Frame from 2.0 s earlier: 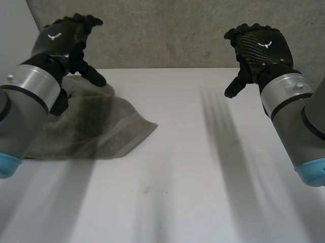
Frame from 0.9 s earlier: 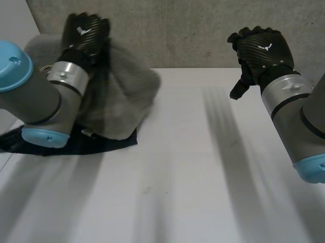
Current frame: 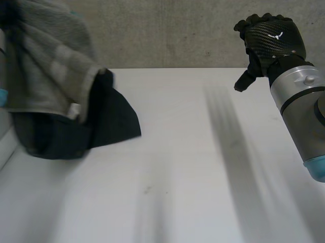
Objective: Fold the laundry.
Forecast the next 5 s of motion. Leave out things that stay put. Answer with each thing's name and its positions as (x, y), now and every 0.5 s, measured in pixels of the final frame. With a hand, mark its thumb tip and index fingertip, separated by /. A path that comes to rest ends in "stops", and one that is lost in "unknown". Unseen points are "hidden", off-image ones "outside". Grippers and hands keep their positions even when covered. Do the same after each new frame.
gray towel: (48, 61) (56, 120) (56, 120) (56, 118) (86, 123) (124, 130) (155, 135) (165, 129) (193, 113) (185, 142) (185, 142)
green towel: (56, 46) hidden hidden hidden hidden hidden (43, 106) stops
black garment: (69, 111) (48, 133) stops
left robot hand: (18, 25)/(15, 8) (50, 84)/(46, 38) (66, 117)/(71, 81) (72, 99)/(75, 78) (82, 113)/(88, 91) (95, 136)/(103, 108) (106, 153)/(116, 123) (110, 136)/(118, 116) (110, 90)/(117, 61) (129, 124)/(139, 83) (110, 151)/(119, 119)
right robot hand: (237, 89)/(236, 28) (237, 92)/(234, 32) (237, 95)/(234, 36) (237, 97)/(235, 38) (232, 117)/(226, 66) (226, 143)/(215, 99) (220, 160)/(207, 126) (229, 133)/(219, 113) (262, 73)/(250, 50) (248, 113)/(235, 75) (248, 170)/(230, 130)

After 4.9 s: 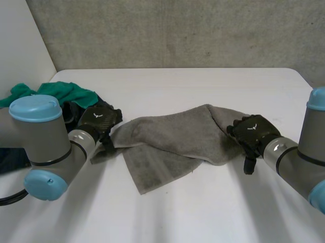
gray towel: (185, 142) (185, 142) (184, 141) (193, 138) (183, 54) (185, 96) (189, 120) (188, 121) (187, 125) (195, 127) (193, 77)
left robot hand: (111, 152)/(120, 117) (108, 147)/(116, 126) (105, 141)/(111, 128) (101, 120)/(108, 104) (94, 26)/(99, 20) (118, 118)/(122, 101) (117, 131)/(124, 112) (115, 130)/(122, 112) (106, 137)/(114, 119) (91, 150)/(102, 129) (96, 50)/(103, 27)
right robot hand: (248, 172)/(229, 130) (248, 164)/(233, 131) (248, 148)/(237, 128) (271, 117)/(260, 104) outside (256, 104)/(248, 87) (262, 142)/(250, 112) (249, 156)/(247, 124) (255, 155)/(248, 133) (295, 144)/(275, 123) (295, 47)/(283, 24)

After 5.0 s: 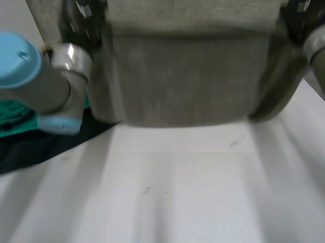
gray towel: (193, 75) (193, 113) (193, 152) (202, 143) (201, 137) (200, 137) (206, 139) (217, 142) (202, 143) (195, 143) (184, 145)
left robot hand: (96, 46)/(103, 23) (89, 122)/(104, 98) (82, 199)/(105, 173) (115, 140)/(128, 118) (127, 116)/(138, 91) (120, 133)/(133, 95) (114, 141)/(128, 97) (109, 140)/(123, 96) (107, 138)/(120, 93) (131, 139)/(145, 92) (140, 136)/(153, 87)
right robot hand: (295, 43)/(283, 20) (297, 107)/(280, 85) (300, 171)/(276, 151) (278, 140)/(264, 124) (280, 95)/(271, 64) (287, 132)/(275, 100) (296, 139)/(284, 111) (308, 120)/(295, 96) (216, 146)/(193, 120) (211, 162)/(191, 138) (213, 165)/(198, 138)

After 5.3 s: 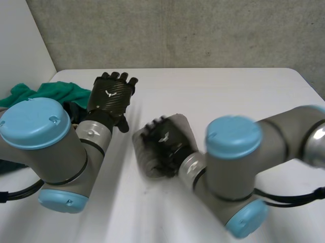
gray towel: (167, 147) (167, 149) (166, 149) (161, 147) (157, 143) (211, 123) (281, 106) (305, 106) stops
green towel: (43, 106) (43, 106) (43, 106) (43, 106) (43, 106) (43, 106) (43, 106) (43, 106) (43, 106) (44, 105) (80, 100)
black garment: (48, 133) (48, 133) (48, 133) (48, 133) (48, 133) (48, 133) (48, 133) (48, 133) (48, 133) (48, 133) (74, 131)
left robot hand: (125, 130)/(135, 80) (144, 159)/(155, 113) (152, 150)/(172, 103) (158, 135)/(187, 84) (158, 140)/(187, 91) (159, 141)/(187, 91) (163, 136)/(189, 84) (166, 132)/(191, 79) (132, 116)/(149, 64) (62, 101)/(69, 65) (73, 105)/(81, 86)
right robot hand: (160, 171)/(144, 137) (197, 156)/(184, 117) (199, 173)/(192, 131) (188, 178)/(184, 134) (176, 163)/(174, 130) (228, 131)/(227, 108) (297, 112)/(296, 94) (319, 116)/(320, 102) outside (238, 125)/(222, 83) (227, 156)/(205, 115)

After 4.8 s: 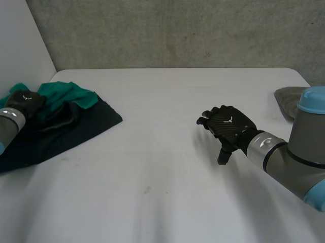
green towel: (45, 103) (132, 95) (81, 56) (59, 68) (54, 96) (81, 98) (116, 95) (148, 133) (159, 159) stops
black garment: (48, 133) (114, 130) (78, 101) (60, 108) (52, 126) (51, 129) stops
left robot hand: (37, 119)/(44, 103) (127, 85)/(138, 61) (39, 34)/(46, 17) (25, 54)/(34, 32) (40, 93)/(55, 63) (86, 75)/(99, 47) (139, 41)/(150, 21) (154, 87)/(167, 49) (125, 154)/(138, 107) (110, 183)/(119, 152) (118, 182)/(126, 162)
right robot hand: (221, 162)/(198, 122) (235, 146)/(216, 104) (241, 140)/(224, 97) (241, 142)/(224, 99) (240, 146)/(223, 103) (249, 141)/(233, 98) (259, 134)/(247, 92) (266, 133)/(252, 91) (239, 168)/(221, 125) (219, 195)/(201, 156) (238, 173)/(222, 146)

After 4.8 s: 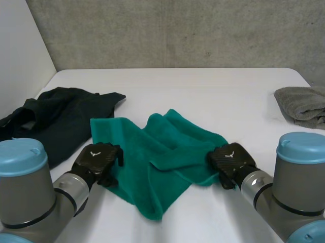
green towel: (157, 158) (160, 159) (173, 159) stops
left robot hand: (114, 183)/(121, 163) (123, 181)/(133, 161) (117, 140)/(124, 120) (113, 142)/(119, 120) (109, 154)/(114, 129) (105, 167)/(110, 139) (105, 170)/(109, 141) stops
right robot hand: (226, 186)/(209, 159) (256, 153)/(241, 127) (255, 139)/(240, 117) (250, 153)/(236, 129) (245, 173)/(232, 146) (239, 193)/(227, 163) (235, 199)/(223, 168) (233, 202)/(219, 170) (243, 191)/(227, 159) (233, 205)/(217, 168) (230, 204)/(216, 166)

